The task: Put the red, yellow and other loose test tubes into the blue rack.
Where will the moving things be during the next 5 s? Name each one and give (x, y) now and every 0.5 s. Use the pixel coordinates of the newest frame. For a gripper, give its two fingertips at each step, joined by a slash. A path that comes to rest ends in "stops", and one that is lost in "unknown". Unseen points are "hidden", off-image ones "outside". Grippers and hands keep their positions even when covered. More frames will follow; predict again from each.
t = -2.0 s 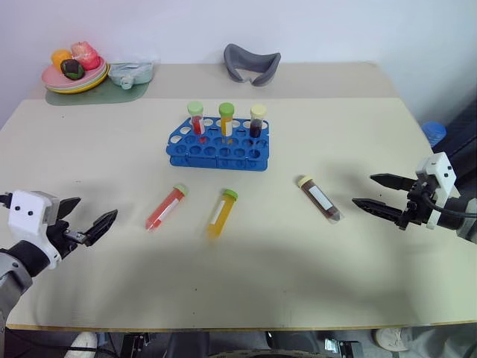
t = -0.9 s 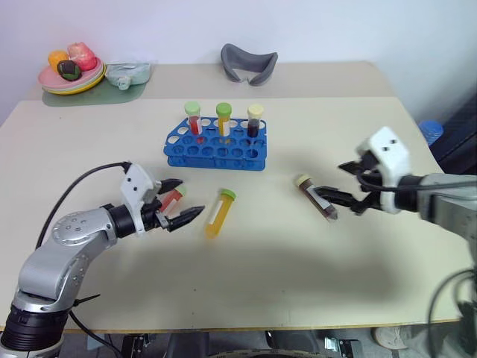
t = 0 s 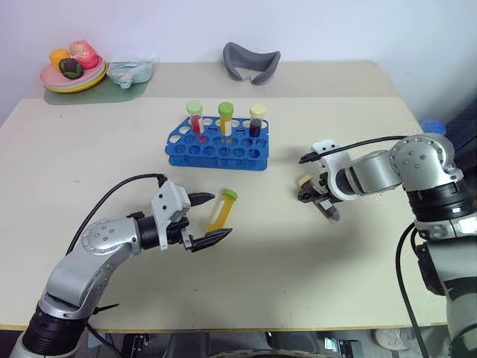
dark brown test tube with cream cap: (320, 198) (317, 199) (286, 168) (256, 136) (248, 125) (251, 130) (246, 135) (249, 144) (249, 144) (250, 144) (254, 145)
left gripper: (215, 196)/(233, 229) (215, 198)/(232, 230) (196, 186)/(218, 213) (178, 175)/(204, 196) (169, 168)/(198, 187) (170, 173)/(200, 192) (171, 176)/(199, 195) (171, 177)/(199, 197) (186, 164)/(213, 186) (206, 184)/(229, 209) (206, 201)/(227, 219)
right gripper: (322, 181)/(300, 197) (316, 183)/(302, 192) (288, 152)/(273, 160) (261, 121)/(243, 128) (256, 109)/(237, 114) (259, 114)/(241, 119) (255, 120)/(236, 125) (259, 104)/(227, 119) (283, 119)/(260, 153) (268, 171)/(259, 212) (271, 195)/(268, 238)

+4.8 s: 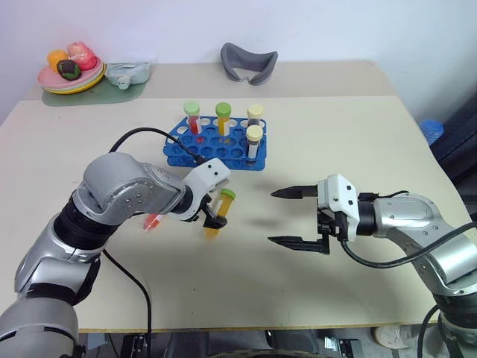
dark brown test tube with cream cap: (253, 145) (256, 145) (256, 145) (256, 145) (256, 145) (256, 145) (256, 145) (256, 145) (262, 147) stops
yellow test tube with green cap: (220, 214) (220, 213) (210, 208) (201, 204) (194, 203) (193, 203) (189, 200) (187, 204) (190, 128) (219, 128) (229, 131)
left gripper: (205, 201)/(226, 222) (209, 201)/(230, 214) (203, 198)/(220, 209) (198, 196)/(211, 204) (188, 194)/(211, 210) (187, 191)/(213, 207) (187, 189)/(201, 198) (186, 193)/(199, 201) (183, 114)/(203, 119) (212, 115)/(230, 120) (222, 118)/(239, 123)
right gripper: (271, 195)/(268, 238) (271, 195)/(268, 239) (272, 195)/(267, 238) (272, 195)/(266, 238) (271, 197)/(265, 240) (271, 198)/(265, 241) (271, 198)/(264, 240) (270, 199)/(263, 242) (268, 195)/(258, 234) (272, 183)/(253, 214) (273, 181)/(252, 209)

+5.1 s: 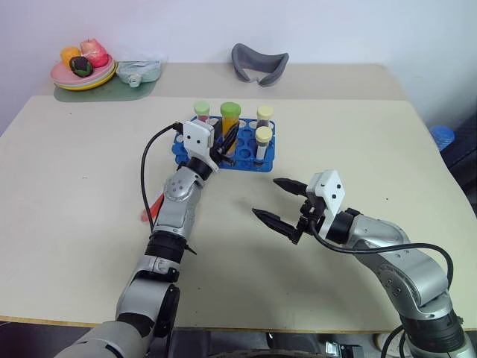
yellow test tube with green cap: (230, 131) (229, 136) (229, 141) (228, 145) stops
red test tube with pale green cap: (161, 200) (161, 200) (161, 200) (160, 200) (158, 201) (157, 201) (156, 201) (147, 199) (151, 138) (170, 116) (187, 127)
left gripper: (223, 118)/(239, 122) (219, 115)/(241, 123) (216, 113)/(243, 125) (199, 114)/(229, 134) (160, 131)/(185, 171) (151, 156)/(174, 188) (149, 183)/(170, 199) (145, 188)/(158, 198) (146, 126)/(162, 135) (161, 102)/(181, 105) (178, 114)/(196, 118)
right gripper: (273, 181)/(252, 209) (272, 178)/(250, 206) (270, 175)/(248, 203) (269, 175)/(248, 204) (267, 184)/(252, 218) (265, 194)/(253, 231) (262, 205)/(252, 244) (258, 205)/(249, 245) (257, 202)/(247, 241) (260, 181)/(242, 213) (261, 175)/(241, 205)

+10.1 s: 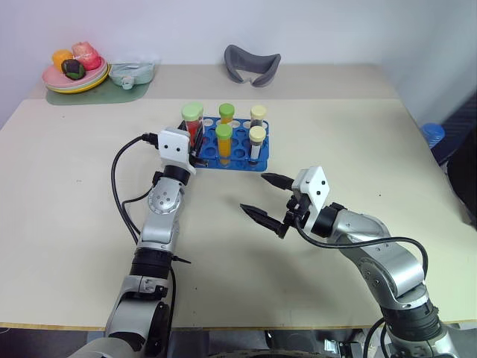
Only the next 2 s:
red test tube with pale green cap: (193, 131) (192, 133) (195, 138) (195, 140) (194, 142)
left gripper: (185, 119)/(203, 123) (183, 122)/(200, 126) (186, 129)/(204, 133) (154, 144)/(180, 154) (122, 159)/(156, 176)
right gripper: (261, 175)/(240, 204) (261, 175)/(240, 204) (261, 175)/(240, 205) (292, 170)/(271, 198) (323, 166)/(302, 192)

